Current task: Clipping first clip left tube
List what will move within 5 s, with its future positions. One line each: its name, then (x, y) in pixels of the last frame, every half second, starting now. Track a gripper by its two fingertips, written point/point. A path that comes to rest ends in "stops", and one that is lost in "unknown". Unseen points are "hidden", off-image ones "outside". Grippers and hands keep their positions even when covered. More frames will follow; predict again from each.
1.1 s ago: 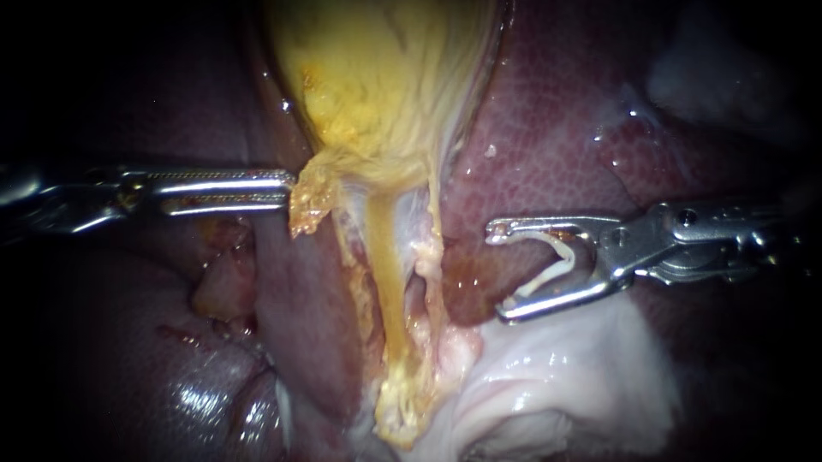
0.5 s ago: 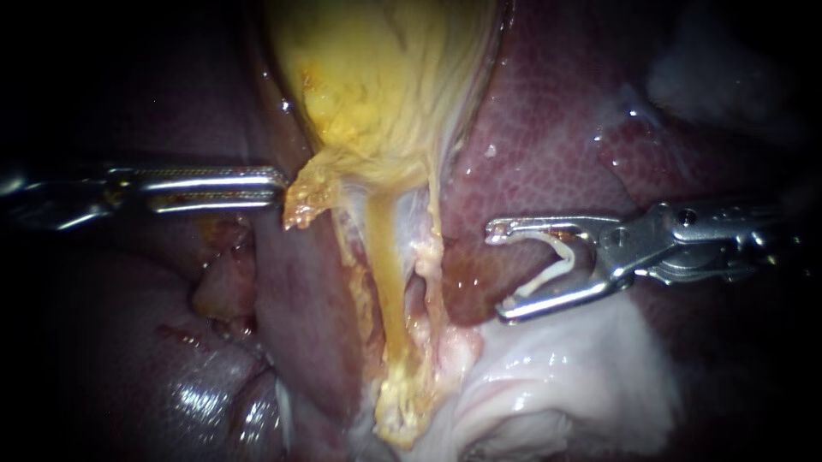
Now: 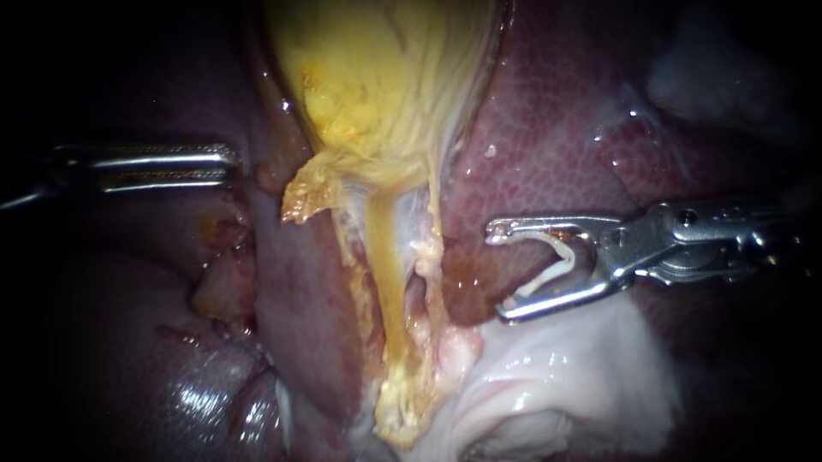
yellow gallbladder with ducts: (385, 139) (385, 139) (385, 139) (385, 139) (380, 137) (366, 132) (361, 130) (361, 131) (362, 132) (366, 133) (374, 139)
white surgical clip: (539, 266) (539, 266) (539, 266) (539, 266) (536, 268) (528, 275) (470, 306) (420, 329) (400, 339) (385, 367) (360, 381)
left gripper: (239, 155)/(238, 175) (271, 162)/(270, 205) (303, 168)/(303, 235) (319, 175)/(320, 216) (309, 171)/(310, 189) (266, 151)/(268, 169) (251, 146)/(253, 164) (255, 150)/(257, 168) (259, 152)/(260, 170) (269, 149)/(271, 167) (299, 159)/(301, 177)
right gripper: (487, 231)/(498, 313) (487, 231)/(498, 313) (487, 231)/(498, 313) (487, 231)/(498, 313) (483, 234)/(495, 316) (475, 240)/(487, 323) (421, 274)/(433, 351) (376, 298)/(385, 369) (356, 310)/(364, 378) (335, 343)/(353, 412) (311, 357)/(331, 420)

